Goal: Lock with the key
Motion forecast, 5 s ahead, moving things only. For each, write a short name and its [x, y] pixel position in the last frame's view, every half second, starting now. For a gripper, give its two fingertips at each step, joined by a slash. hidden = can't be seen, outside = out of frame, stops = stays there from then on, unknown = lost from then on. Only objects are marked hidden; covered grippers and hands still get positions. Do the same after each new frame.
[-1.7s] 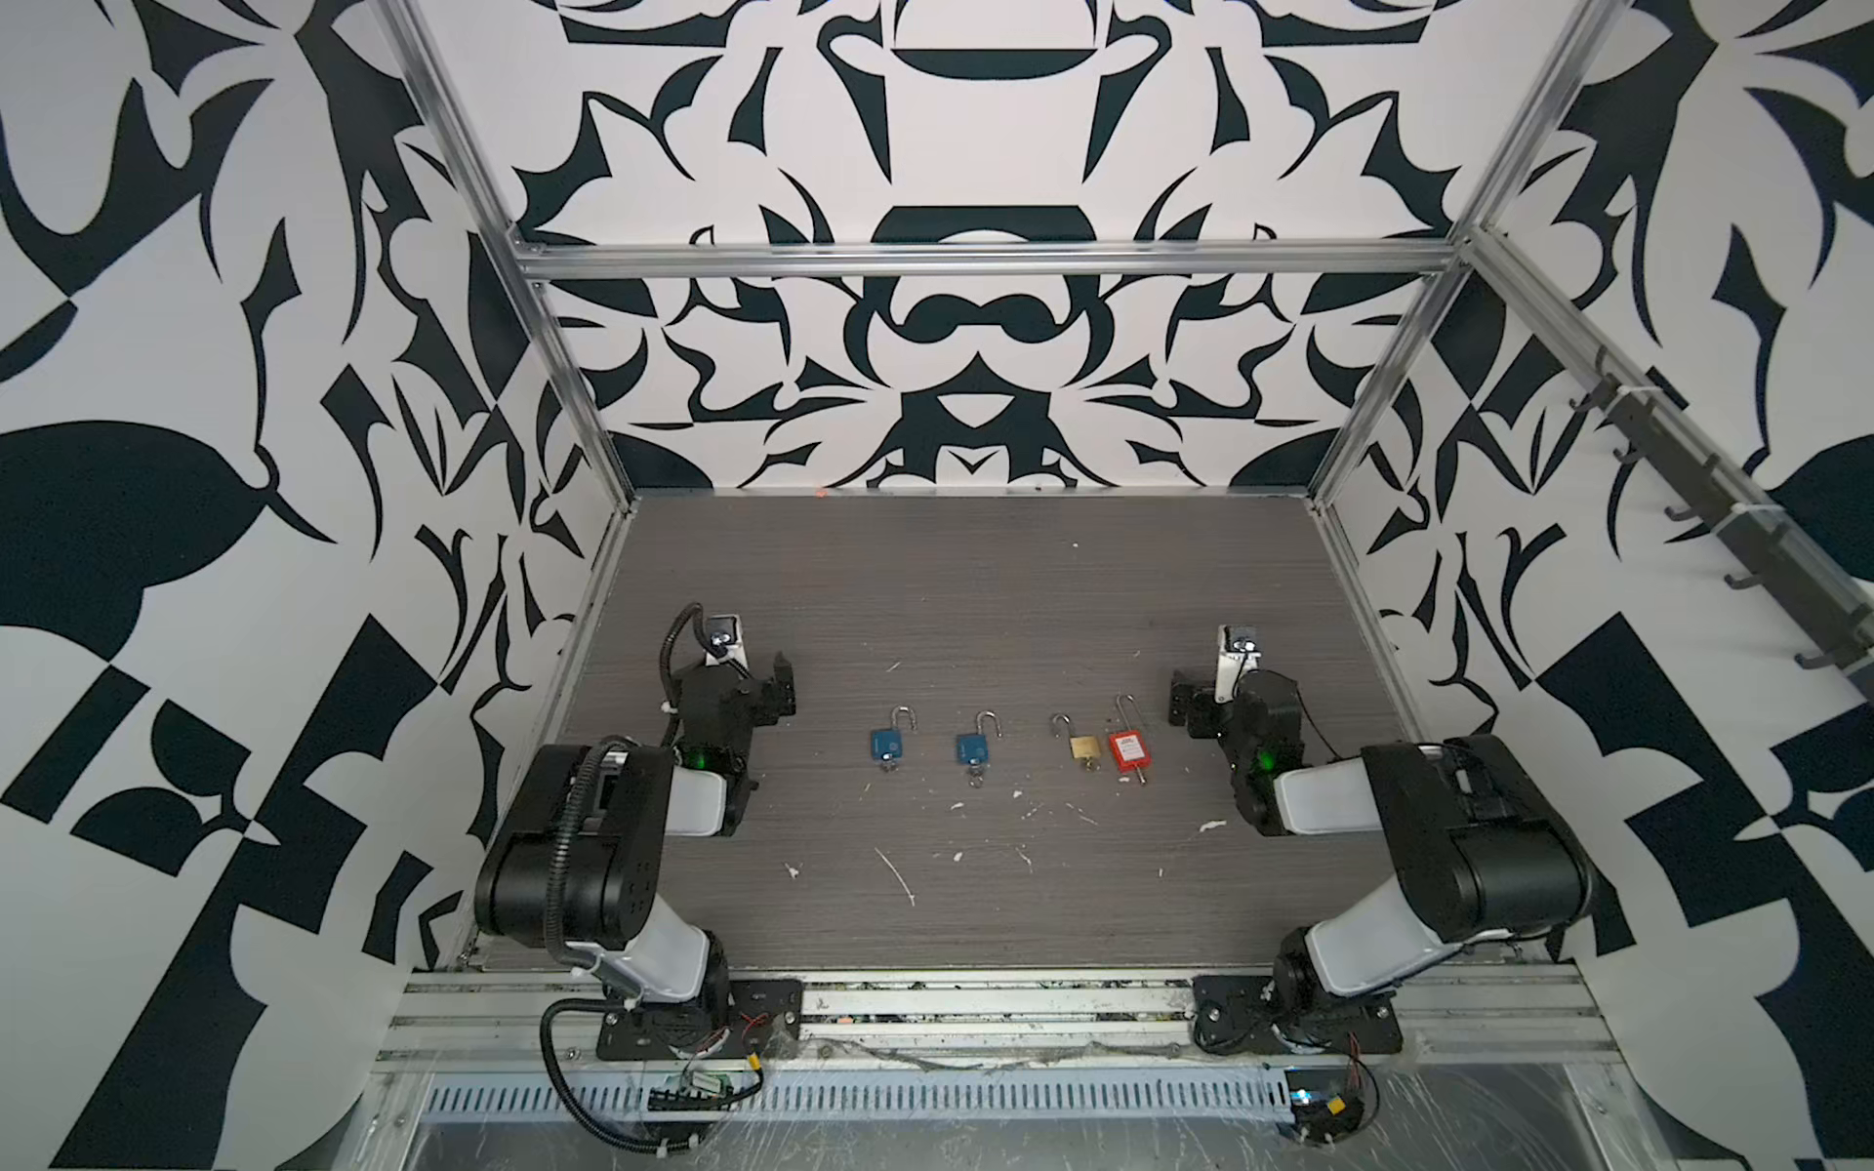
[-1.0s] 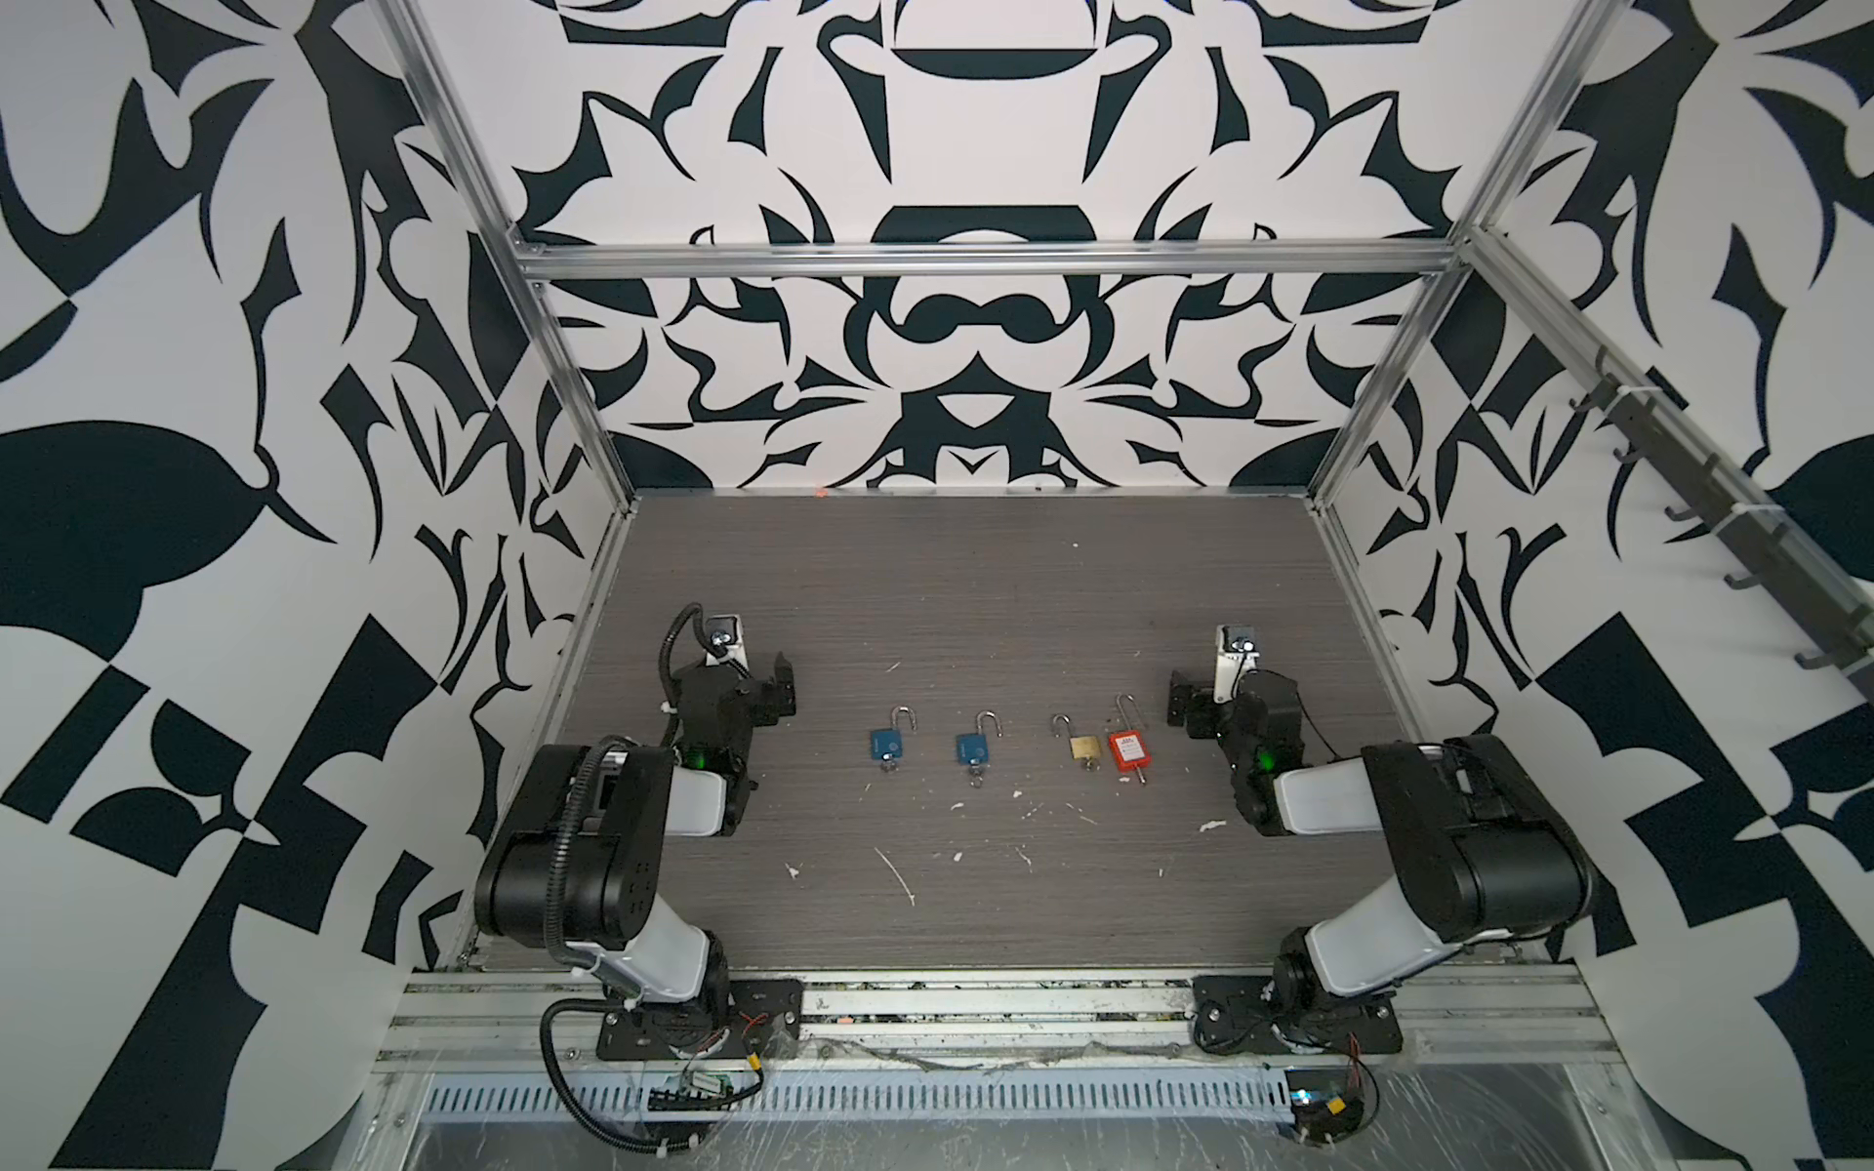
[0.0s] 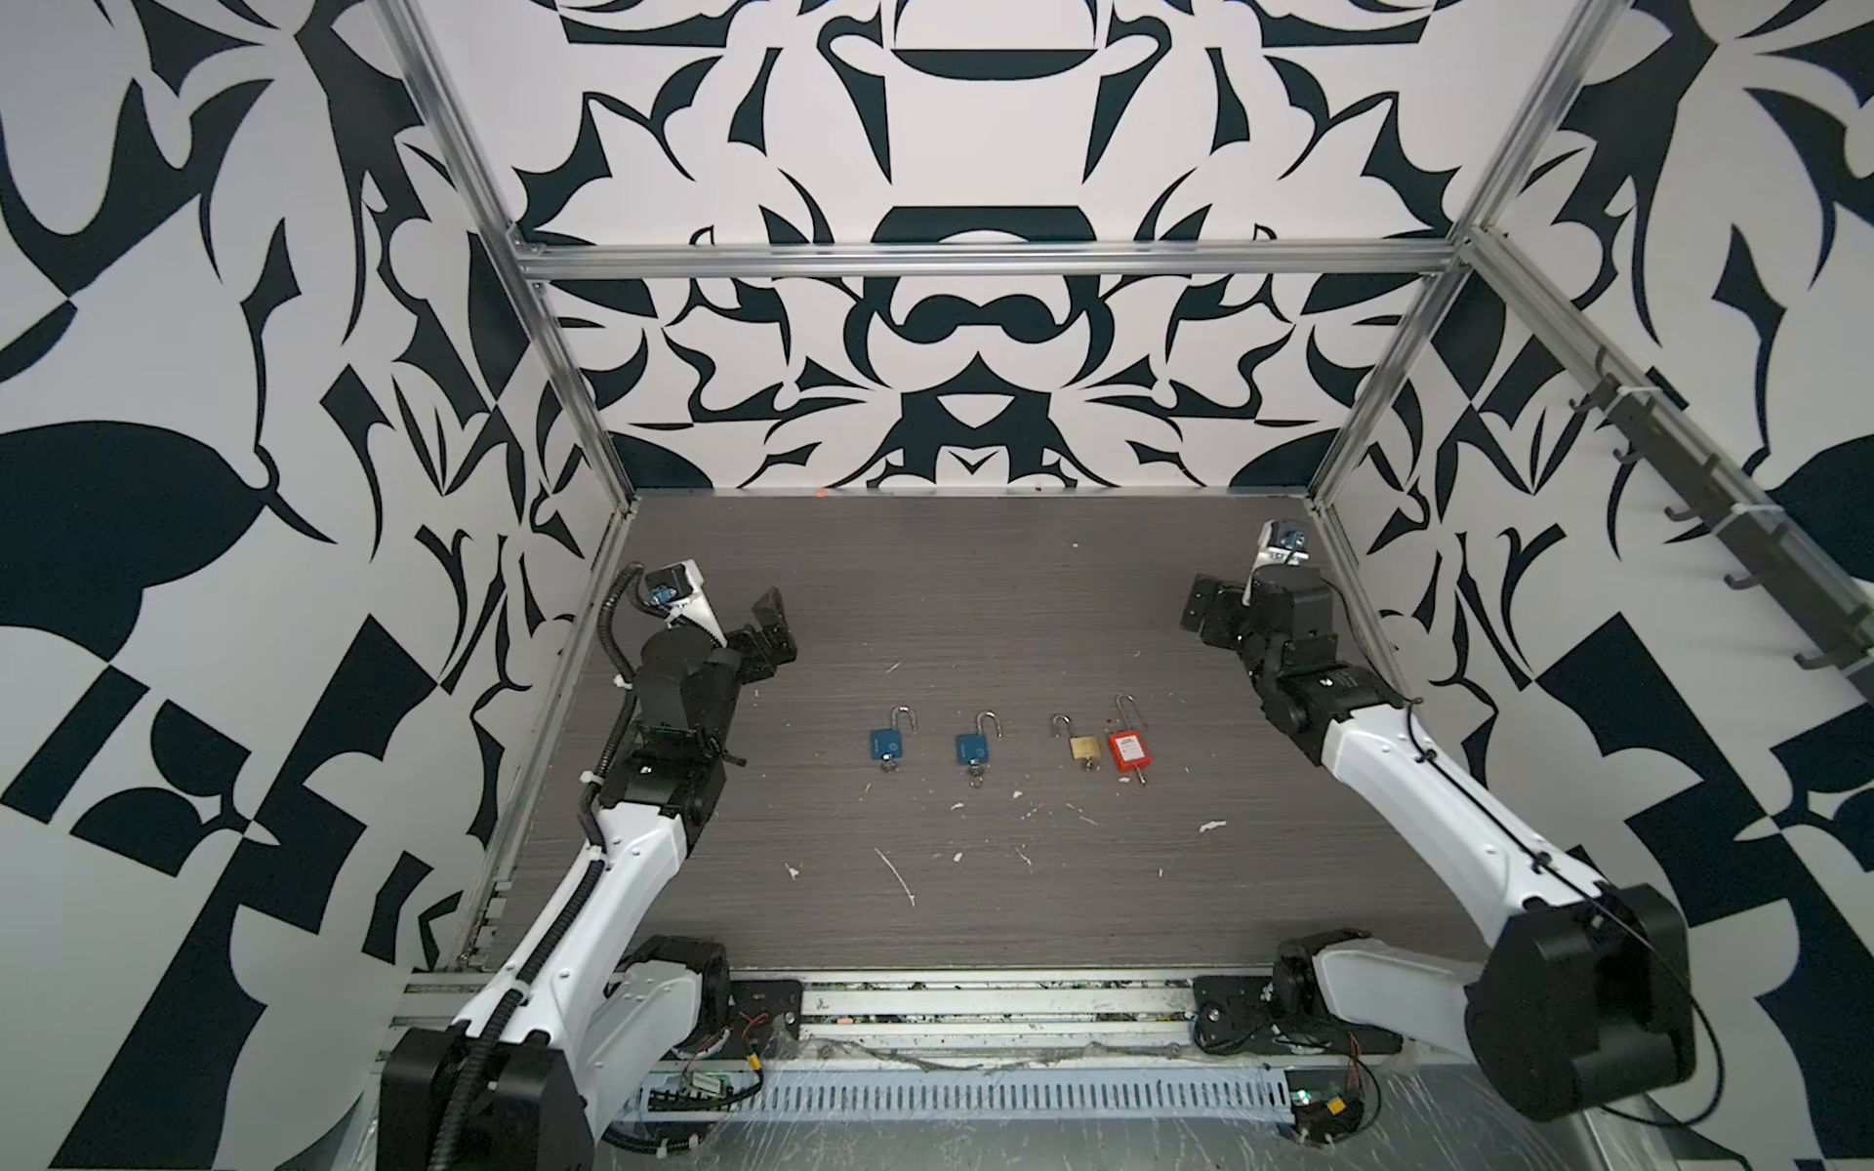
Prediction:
red padlock: [1127, 747] [1127, 747] [1127, 747] hidden hidden hidden [996, 725] [955, 738] [956, 725] stops
small metal key: [1136, 779] [1136, 779] [1136, 779] [1131, 779] [1127, 779] hidden hidden [989, 771] [989, 757] [993, 747] hidden
robot's left gripper: [706, 615]/[780, 594] [811, 699]/[864, 680] [830, 700]/[881, 682] [839, 708]/[891, 692] [846, 714]/[898, 699] [854, 709]/[906, 695] [887, 671]/[930, 666] [920, 667]/[942, 670] [924, 684]/[941, 687] stops
robot's right gripper: [1198, 585]/[1275, 601] [1126, 726]/[1183, 730] [1112, 745]/[1157, 749] [1106, 751]/[1141, 750] [1117, 754]/[1145, 752] [1102, 750]/[1127, 744] [979, 745]/[991, 731] [960, 757]/[971, 745] [955, 745]/[967, 733] [969, 734]/[984, 720] [967, 743]/[981, 727]

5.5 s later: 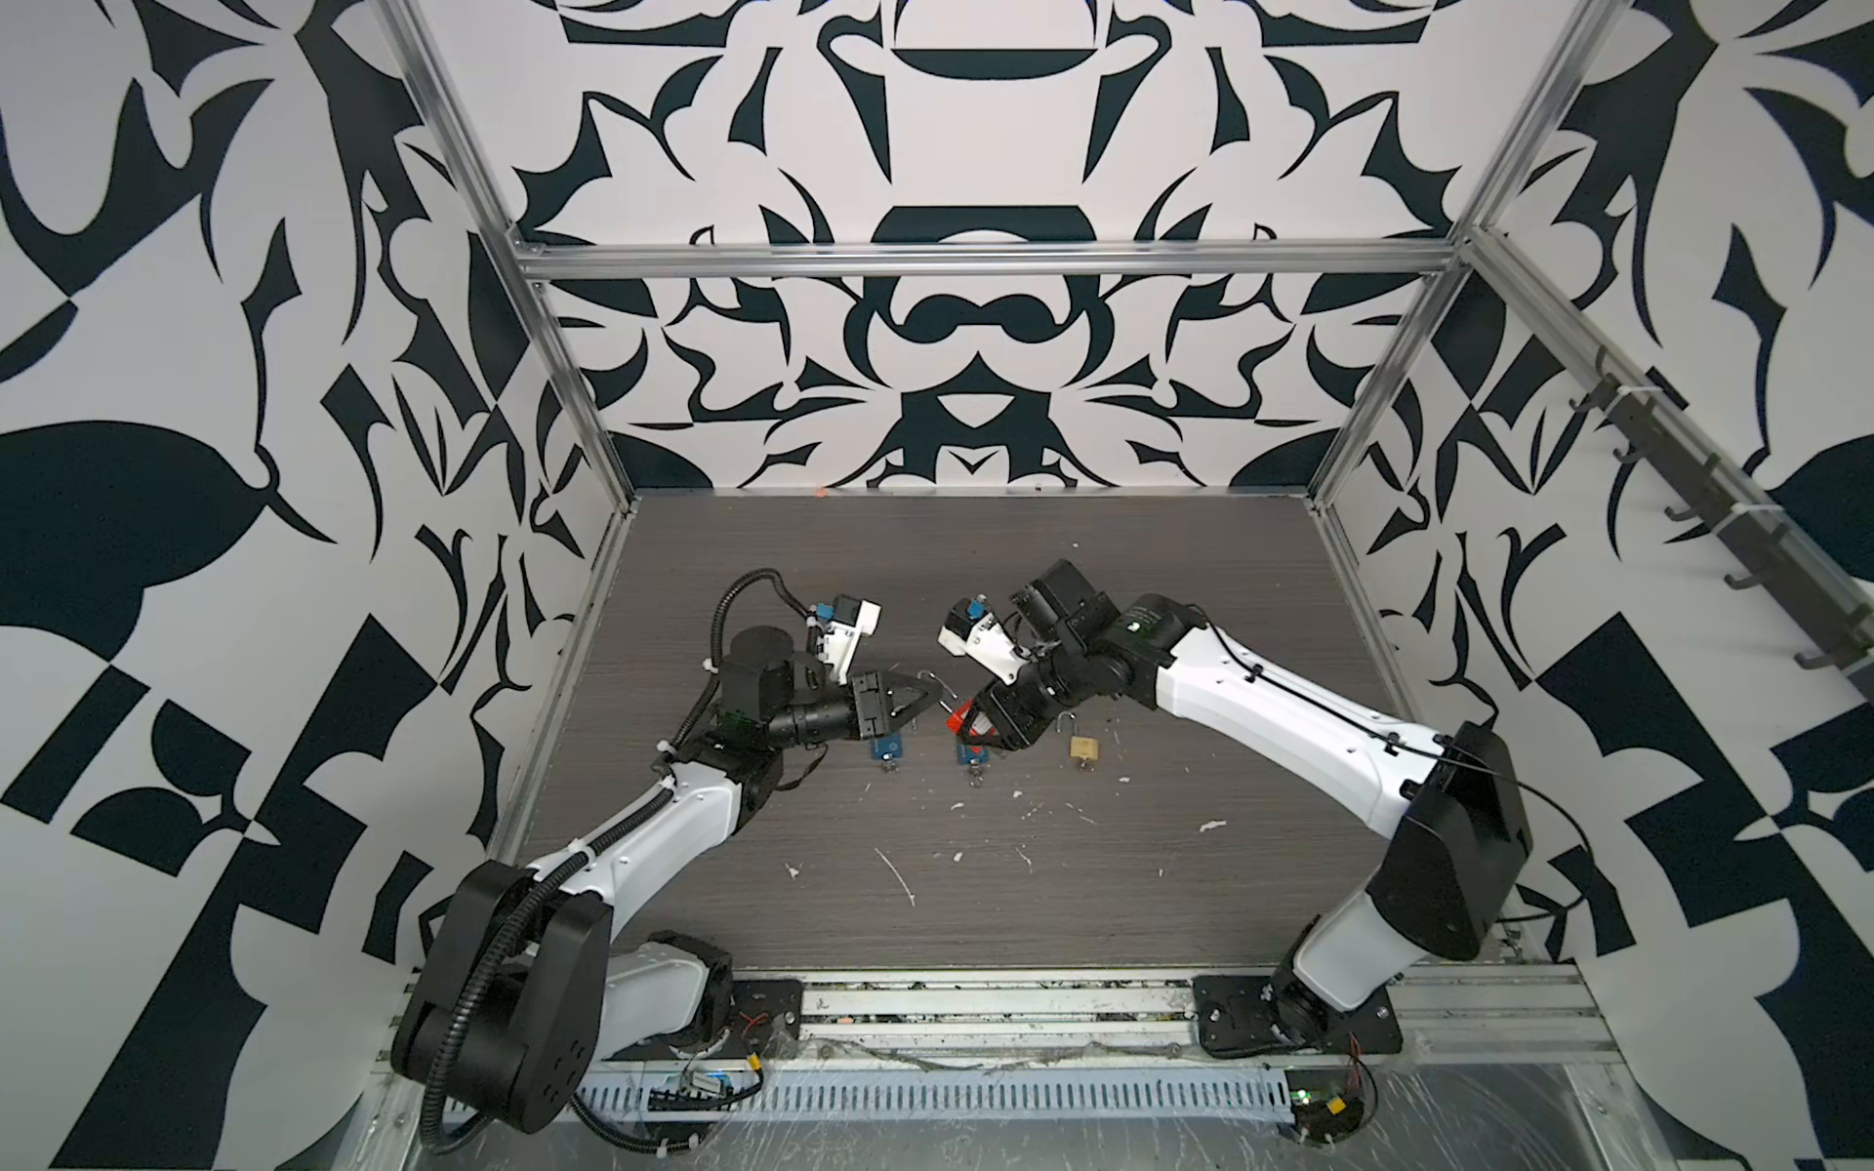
red padlock: [957, 717] [960, 711] [955, 711] [946, 699] [926, 690] [932, 666] [940, 665] [939, 665] [942, 654] [948, 640] [951, 629]
robot's left gripper: [935, 693]/[943, 692] [938, 686]/[946, 685] [941, 685]/[947, 683] [941, 669]/[942, 669] [891, 662]/[892, 661] [893, 653]/[893, 652] [902, 648]/[902, 647] [906, 647]/[906, 646] [915, 624]/[915, 623] [920, 618]/[921, 617] [929, 607]/[929, 607]
robot's right gripper: [962, 737]/[978, 721] [966, 734]/[982, 715] [962, 740]/[978, 718] [957, 721]/[981, 690] [999, 650]/[1030, 639] [973, 683]/[994, 650] [944, 686]/[964, 652] [937, 669]/[942, 658] [947, 643]/[946, 639] [950, 638]/[947, 637] [945, 624]/[942, 623]

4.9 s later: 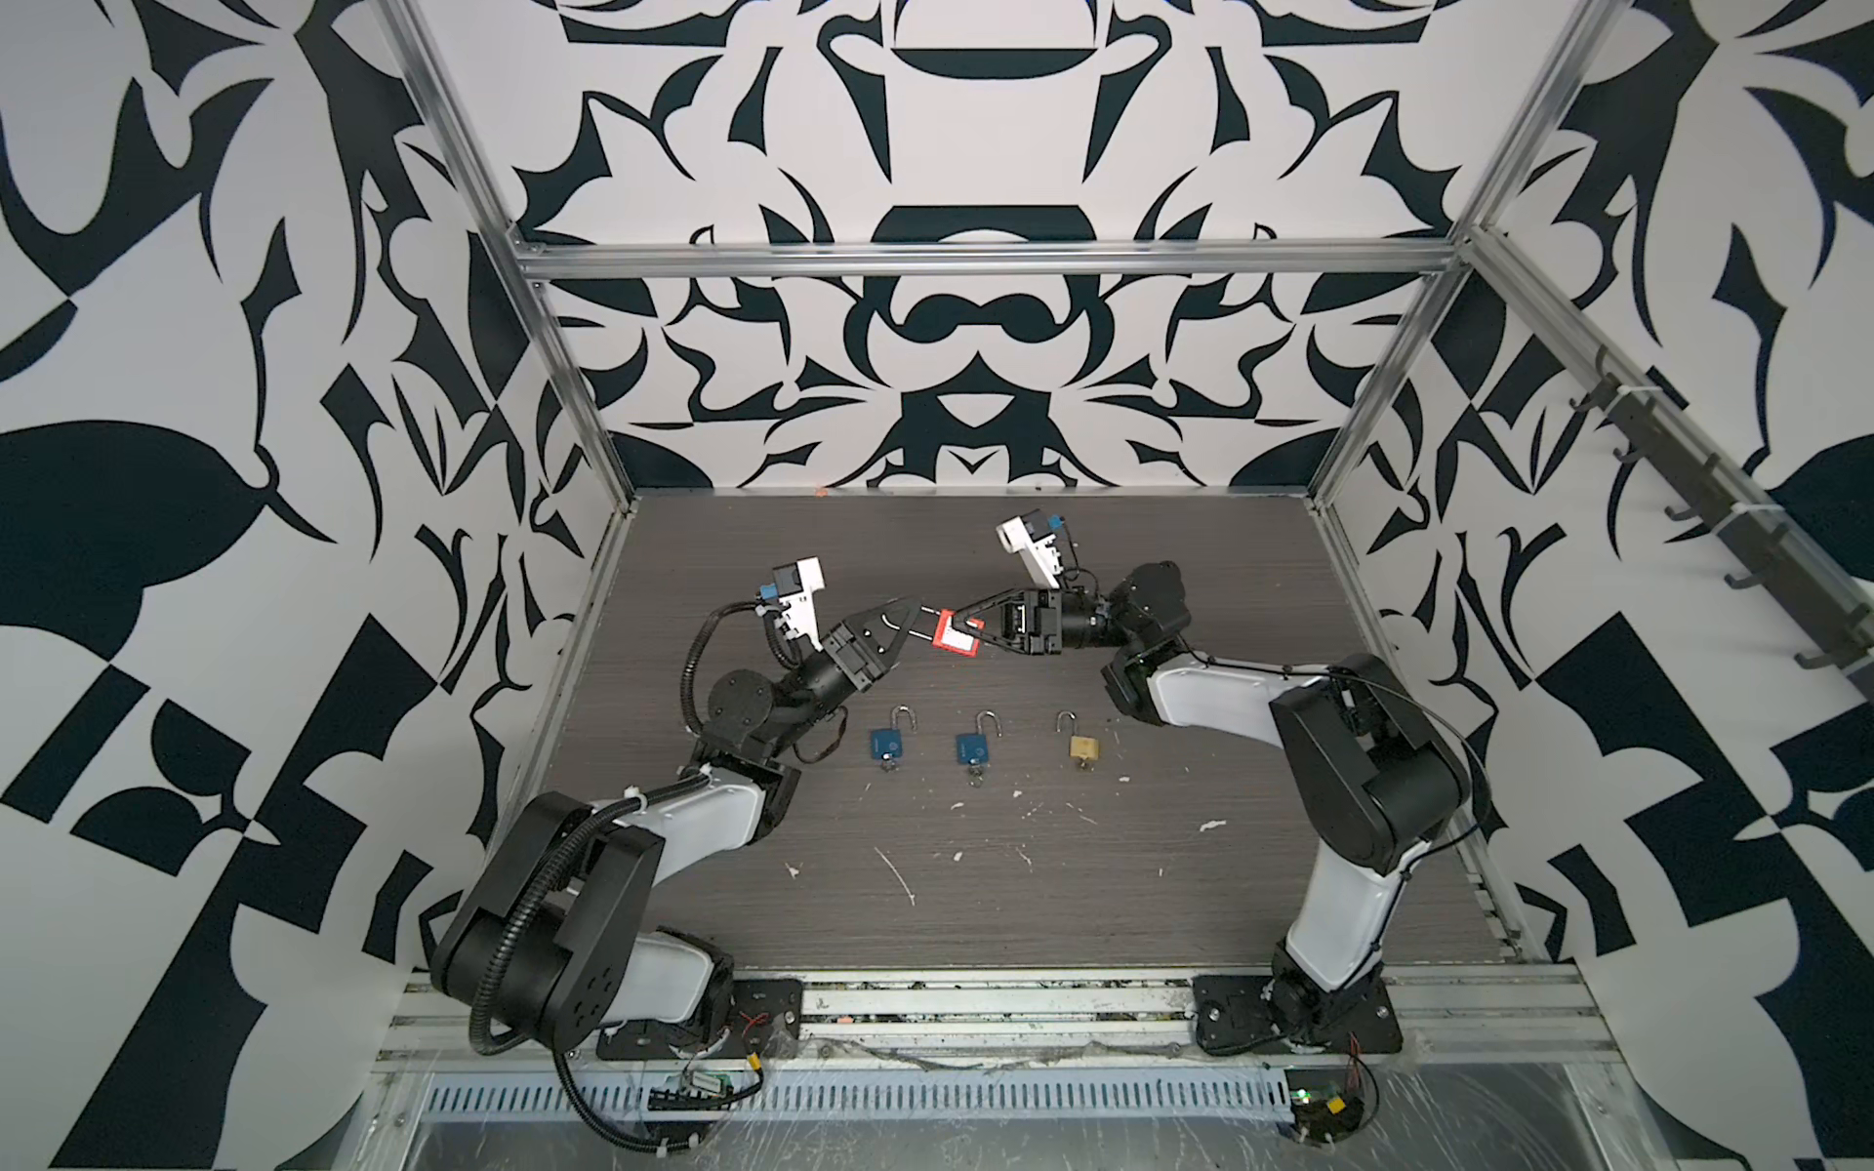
red padlock: [952, 629] [946, 631] [946, 635] [969, 640] [966, 651] [961, 673] [961, 675] [963, 665] stops
robot's left gripper: [924, 605]/[924, 605] [934, 609]/[935, 608] [932, 642]/[937, 639] [931, 668]/[938, 668] [940, 675]/[945, 673] [950, 665]/[954, 662] stops
robot's right gripper: [949, 625]/[945, 624] [942, 623]/[939, 624] [941, 626]/[941, 629] [971, 631]/[973, 635] [969, 633]/[970, 637] [956, 668]/[958, 673] [962, 667]/[963, 670] [962, 658]/[964, 662] stops

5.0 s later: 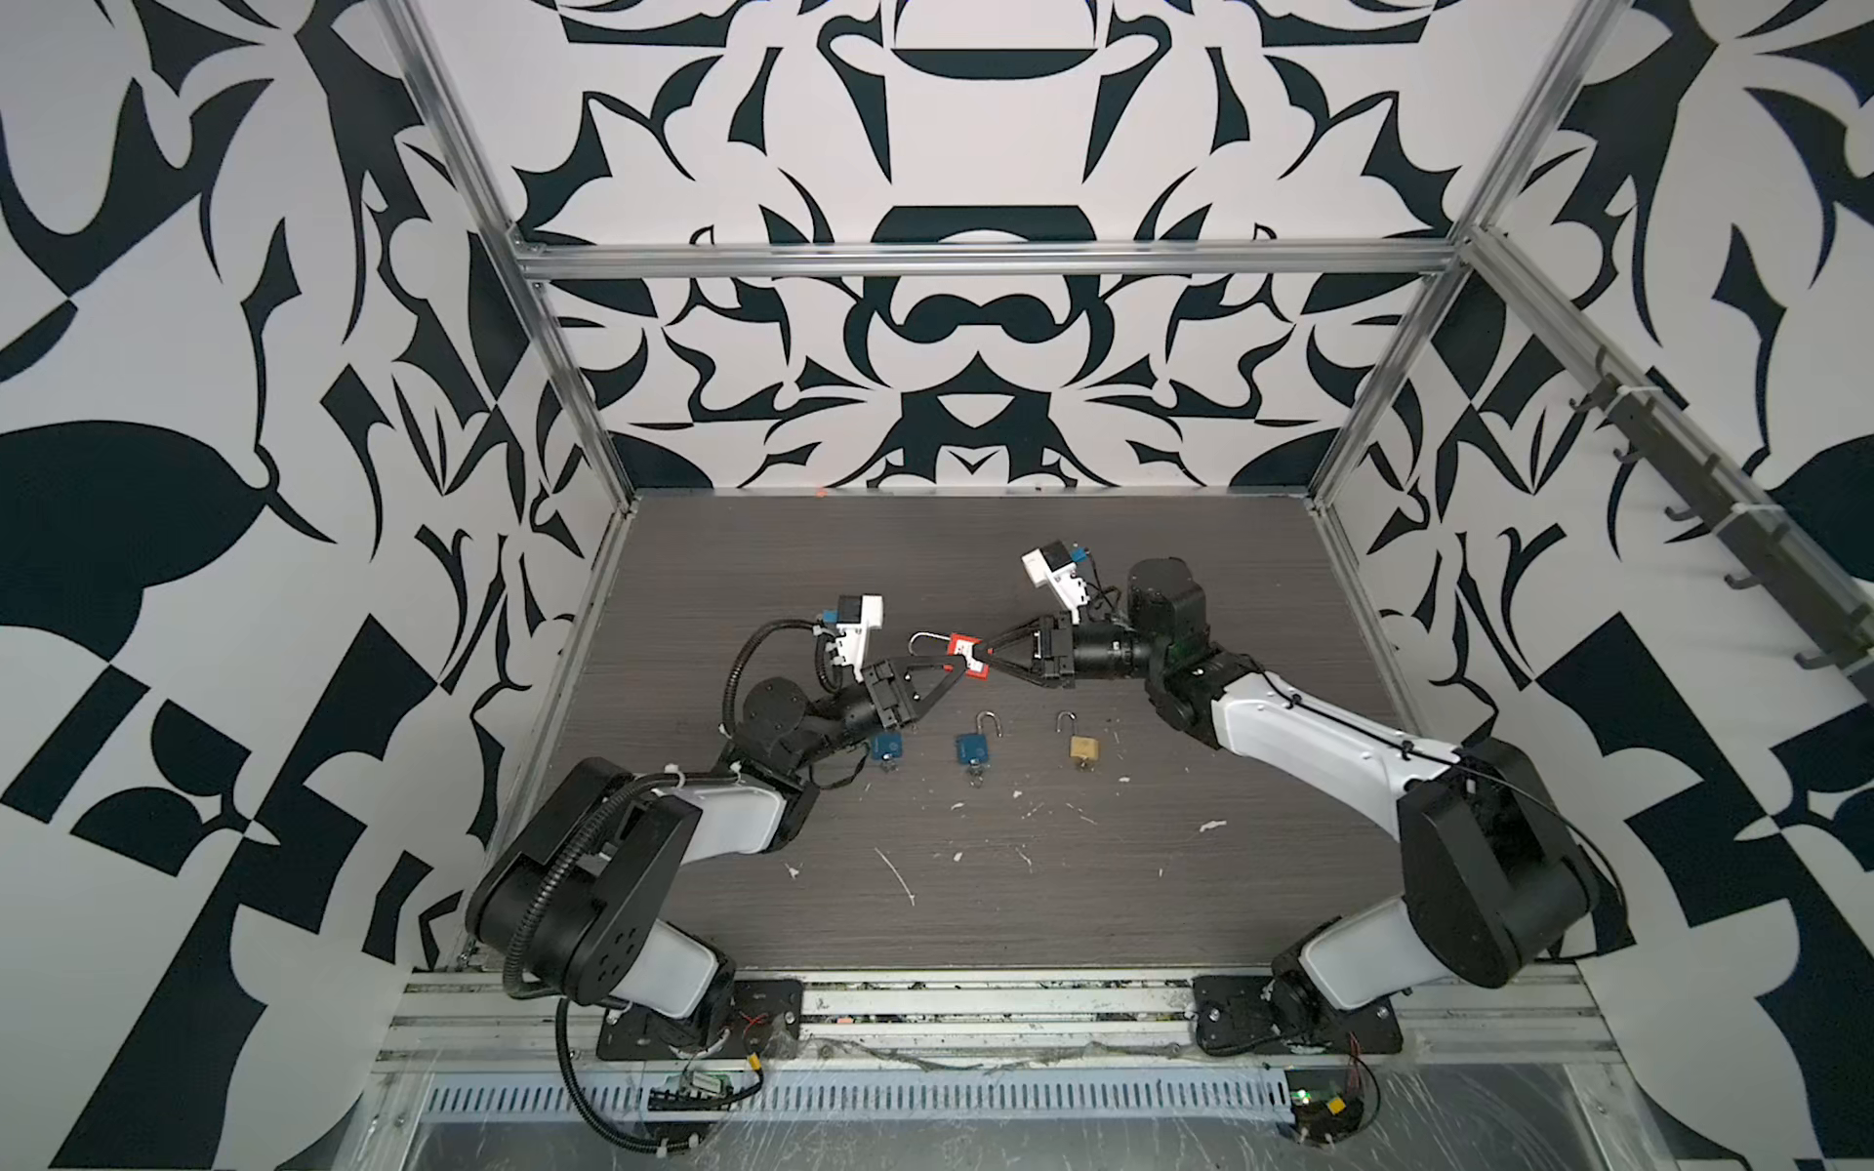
red padlock: [960, 653] [962, 659] [968, 665] [975, 670] [978, 668] [980, 665] [981, 664] [977, 660] [966, 656] [982, 667] [1018, 674]
small metal key: hidden hidden hidden hidden [1013, 673] [1013, 671] [1015, 670] [1015, 666] [1049, 662] [1134, 684] [1167, 723]
robot's left gripper: [962, 663]/[963, 661] [954, 658]/[957, 653] [961, 661]/[963, 657] [969, 666]/[971, 663] [970, 664]/[972, 661] [973, 656]/[975, 653] [974, 657]/[975, 652] [973, 657]/[974, 651] [955, 647]/[956, 641] [977, 671]/[979, 664] [1004, 671]/[1009, 665]
robot's right gripper: [974, 653]/[975, 655] [974, 659]/[976, 662] [974, 665]/[976, 668] [978, 653]/[986, 662] [1028, 654]/[1030, 671] [1014, 659]/[1014, 670] [1012, 670]/[1012, 671] [1013, 669]/[1013, 669] [1061, 659]/[1061, 659] [1150, 693]/[1150, 693] [1172, 728]/[1172, 728]

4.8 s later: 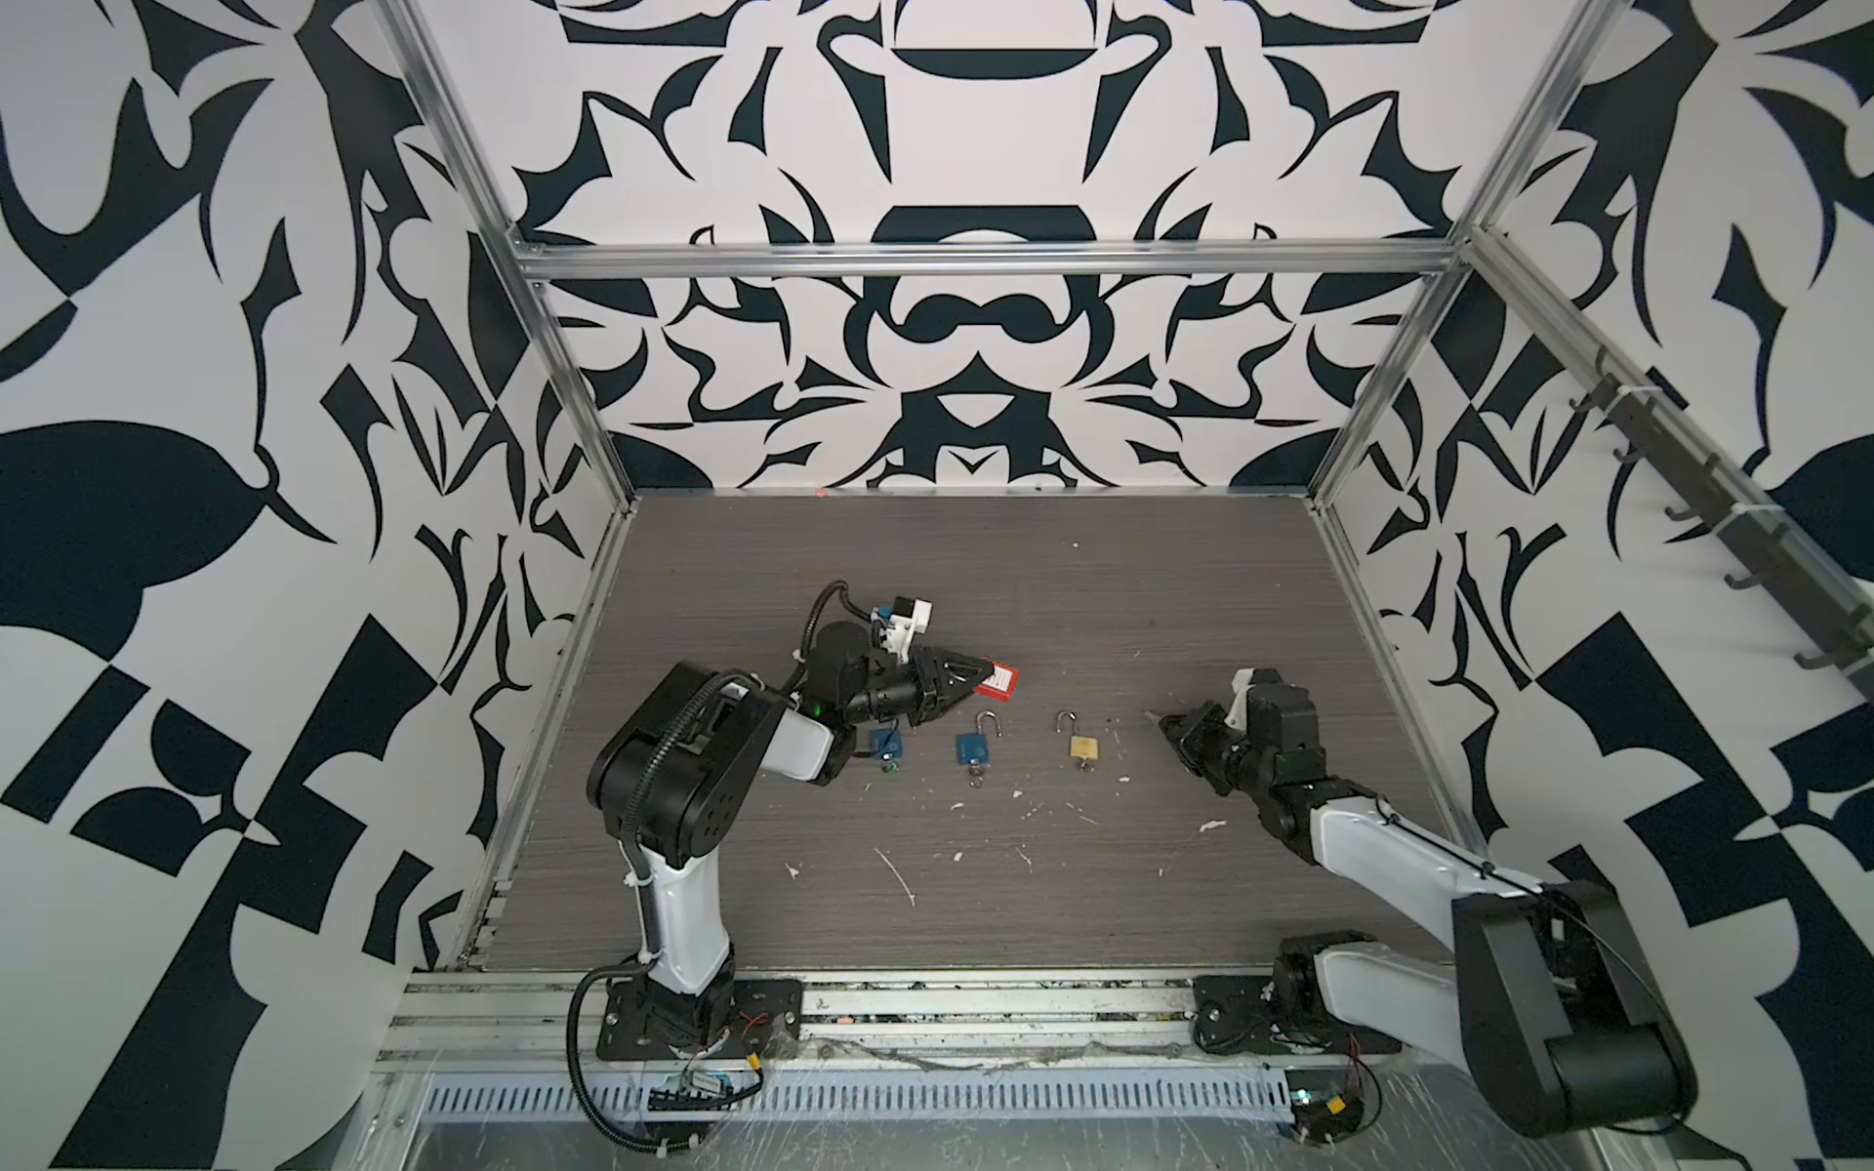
red padlock: [995, 679] [1050, 665] [1089, 689] [1122, 710] [1138, 728] [1147, 735] [1151, 735] hidden hidden hidden hidden
robot's left gripper: [990, 676]/[994, 670] [1043, 658]/[1052, 654] [1087, 671]/[1097, 672] [1129, 705]/[1137, 708] [1140, 719]/[1147, 722] [1148, 709]/[1169, 718] [1091, 656]/[1126, 668] [999, 656]/[1055, 675] [930, 695]/[990, 711] [898, 708]/[952, 710] [909, 707]/[959, 709]
robot's right gripper: [1163, 723]/[1164, 723] [1185, 734]/[1185, 735] [1192, 729]/[1193, 730] [1188, 737]/[1198, 753] [1209, 737]/[1220, 754] [1201, 751]/[1213, 768] [1181, 719]/[1195, 732] [1097, 723]/[1117, 727] [1063, 721]/[1104, 724] [1065, 722]/[1107, 724] [1071, 739]/[1113, 741]

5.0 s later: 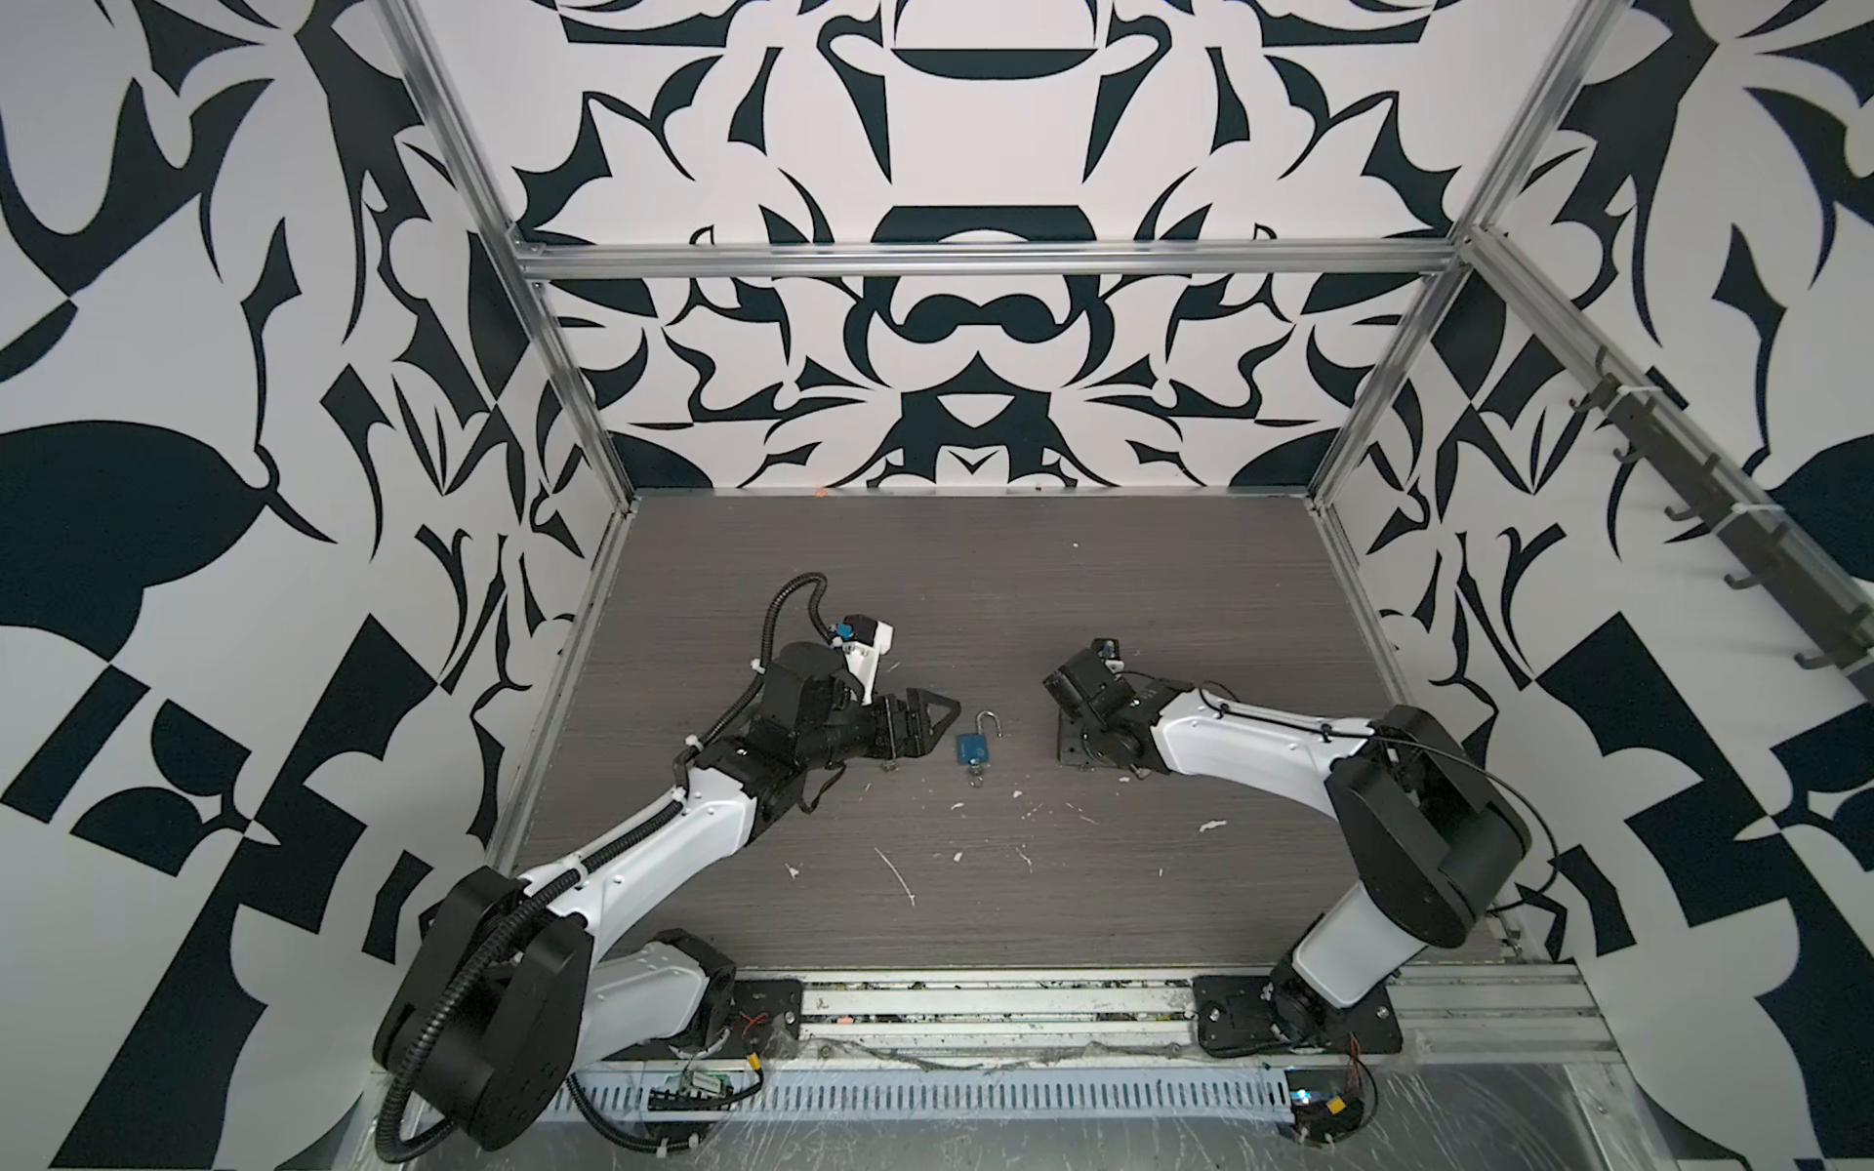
brass padlock: hidden hidden hidden hidden [1024, 731] [1007, 732] [1013, 728] [1010, 720] [994, 672] [980, 644] [971, 645]
robot's left gripper: [909, 707]/[959, 709] [907, 706]/[957, 708] [910, 712]/[958, 712] [922, 711]/[966, 707] [963, 704]/[989, 694] [990, 697]/[1007, 689] [1006, 709]/[1013, 707] [1010, 701]/[1011, 700] [987, 655]/[988, 652] [963, 625]/[963, 623] [957, 633]/[957, 631]
robot's right gripper: [1071, 739]/[1113, 741] [1069, 744]/[1098, 746] [1069, 744]/[1094, 744] [1053, 744]/[1076, 741] [1020, 724]/[1041, 718] [1006, 736]/[1027, 728] [1010, 726]/[1031, 717] [1001, 722]/[1041, 706] [1015, 666]/[1053, 642] [1018, 675]/[1046, 650] [1001, 672]/[1020, 647]

